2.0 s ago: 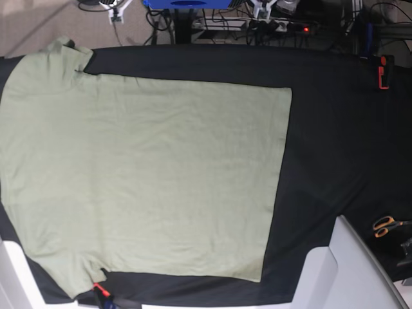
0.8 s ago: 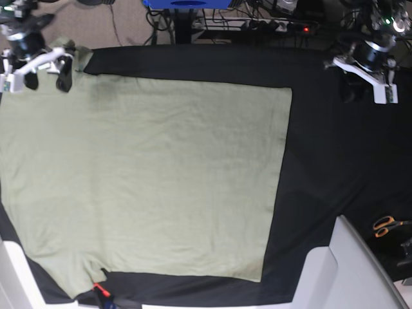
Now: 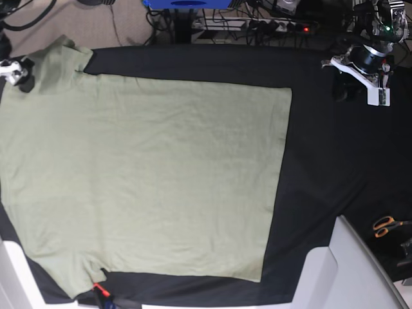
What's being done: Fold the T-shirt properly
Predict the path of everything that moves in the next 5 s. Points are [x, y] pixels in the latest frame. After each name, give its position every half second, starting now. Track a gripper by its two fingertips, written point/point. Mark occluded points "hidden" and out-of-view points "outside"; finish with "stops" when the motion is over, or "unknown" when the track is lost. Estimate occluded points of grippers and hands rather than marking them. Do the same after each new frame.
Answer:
light green T-shirt: [134, 171] [134, 171] [134, 171] [134, 171] [134, 171] [134, 171] [134, 171] [133, 172] [131, 183] [130, 192] [129, 201]
robot's left gripper: [346, 98]/[337, 98] [353, 99]/[344, 99] [344, 99]/[335, 101] [327, 92]/[307, 95] [296, 98]/[277, 102] [280, 101]/[266, 105] [271, 98]/[270, 98] [280, 114]/[280, 114] [276, 134]/[275, 134] [266, 160]/[265, 160] [266, 175]/[265, 175]
robot's right gripper: [23, 94]/[7, 80] [17, 92]/[3, 77] [34, 90]/[26, 83] [34, 83]/[34, 83] [34, 83]/[34, 82] [34, 83]/[34, 82] [34, 82]/[33, 82] [20, 103]/[19, 102] [14, 127]/[14, 127] [17, 150]/[16, 149] [20, 174]/[19, 173]

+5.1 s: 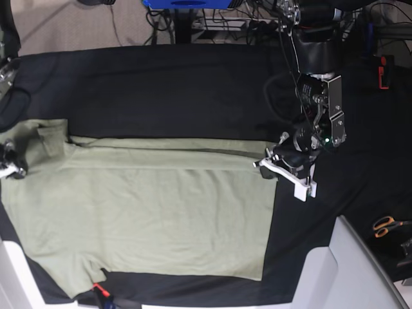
robot's left gripper: [265, 176]/[264, 176] [262, 184]/[261, 184] [264, 197]/[264, 197] [264, 200]/[264, 200] [265, 200]/[264, 200] [283, 207]/[257, 218] [296, 173]/[265, 184] [298, 145]/[268, 156] [297, 144]/[267, 155] [296, 147]/[272, 166] [282, 162]/[261, 182]
robot's right gripper: [21, 178]/[21, 178] [26, 187]/[25, 187] [24, 192]/[23, 192] [27, 198]/[27, 197] [29, 199]/[29, 198] [30, 217]/[9, 201] outside [3, 166]/[4, 140] [10, 155]/[10, 154] stops

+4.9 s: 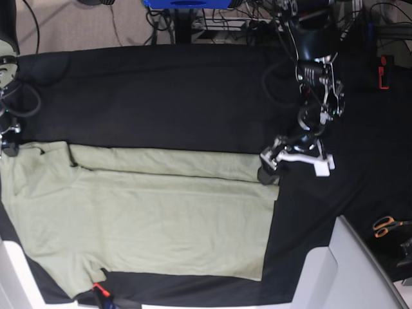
light green T-shirt: [131, 209] [131, 209] [133, 208] [145, 184] [154, 153] [161, 139] [163, 135] stops
robot's left gripper: [285, 157]/[263, 178] [276, 167]/[256, 189] [259, 163]/[258, 163] [280, 132]/[280, 132] [290, 95]/[290, 95] [306, 85]/[306, 85] [305, 77]/[305, 77] [330, 64]/[308, 77] [390, 118]/[365, 129] [369, 120]/[341, 128] [368, 117]/[340, 124]
robot's right gripper: [11, 153]/[11, 152] [11, 153]/[11, 152] [11, 152]/[11, 151] [16, 130]/[16, 129] [18, 96]/[18, 95] [23, 86]/[22, 85] [26, 81]/[26, 80] [20, 89]/[9, 67] [10, 178]/outside [35, 181]/[16, 168] [49, 183]/[28, 174]

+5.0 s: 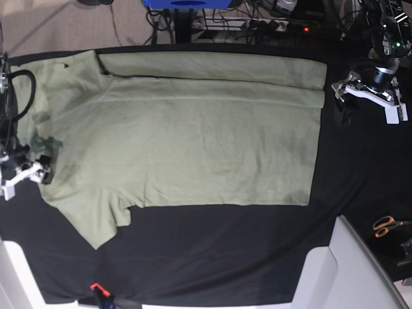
light green T-shirt: [164, 134] [164, 134] [164, 133] [164, 132] [165, 131] [165, 131] [165, 131] [165, 131] [165, 131] [165, 129] [167, 124]
robot's left gripper: [368, 117]/[340, 124] [367, 117]/[340, 125] [367, 117]/[340, 125] [368, 121]/[340, 129] [367, 119]/[340, 127] [367, 116]/[341, 125] [367, 117]/[340, 125] [347, 159]/[323, 170] [310, 156]/[290, 165] [302, 151]/[301, 151] [315, 139]/[314, 140]
robot's right gripper: [49, 183]/[28, 174] [46, 181]/[45, 181] [47, 175]/[46, 175] [47, 149]/[46, 149] [48, 174]/[23, 168] [58, 174]/[35, 166] [52, 168]/[50, 167] [50, 173]/[49, 173] [50, 172]/[50, 172] [53, 173]/[52, 172] [53, 169]/[53, 169]

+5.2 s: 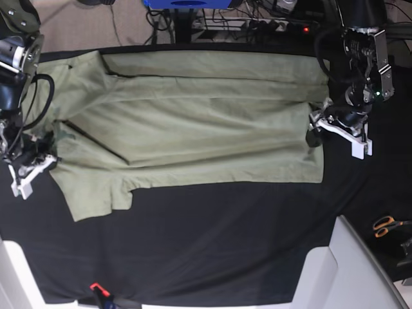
light green T-shirt: [167, 122] [167, 122] [167, 122] [167, 122] [170, 126] [172, 129] [173, 129] [173, 130] [172, 129] [170, 125] [167, 118]
robot's left gripper: [327, 139]/[311, 144] [348, 157]/[323, 170] [326, 174]/[302, 188] [309, 177]/[306, 178] [312, 180]/[312, 181] [319, 203]/[318, 204] [331, 189]/[330, 189] [330, 196]/[329, 196] [320, 202]/[320, 202] [318, 183]/[317, 183] [322, 162]/[321, 162]
robot's right gripper: [53, 169]/[53, 169] [54, 167]/[53, 167] [53, 167]/[53, 167] [53, 167]/[52, 167] [44, 183]/[44, 183] [52, 202]/[52, 202] [61, 203]/[61, 203] [60, 218]/[59, 218] [59, 217]/[59, 217] [53, 207]/[53, 207] [55, 183]/[54, 183]

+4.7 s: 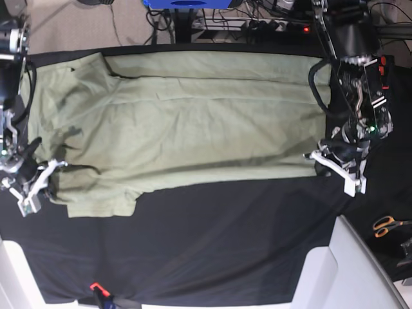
light green T-shirt: [169, 123] [167, 115] [165, 108] [164, 103] [164, 103] [164, 103] [169, 114] [171, 119] [170, 119] [169, 120] [167, 117]
robot's left gripper: [319, 174]/[319, 174] [322, 150]/[321, 150] [328, 125]/[327, 125] [322, 117]/[321, 117] [321, 117]/[320, 117] [320, 113]/[319, 113] [323, 143]/[322, 143] [326, 171]/[325, 171] [325, 169]/[324, 169] [327, 168]/[326, 168] [308, 152]/[307, 152]
robot's right gripper: [54, 199]/[53, 199] [49, 169]/[49, 169] [39, 144]/[39, 144] [47, 151]/[22, 158] [76, 173]/[53, 180] [86, 171]/[74, 174] [71, 190]/[70, 190] [74, 214]/[73, 214] [67, 246]/[66, 246] [76, 233]/[75, 234] [66, 198]/[65, 198]

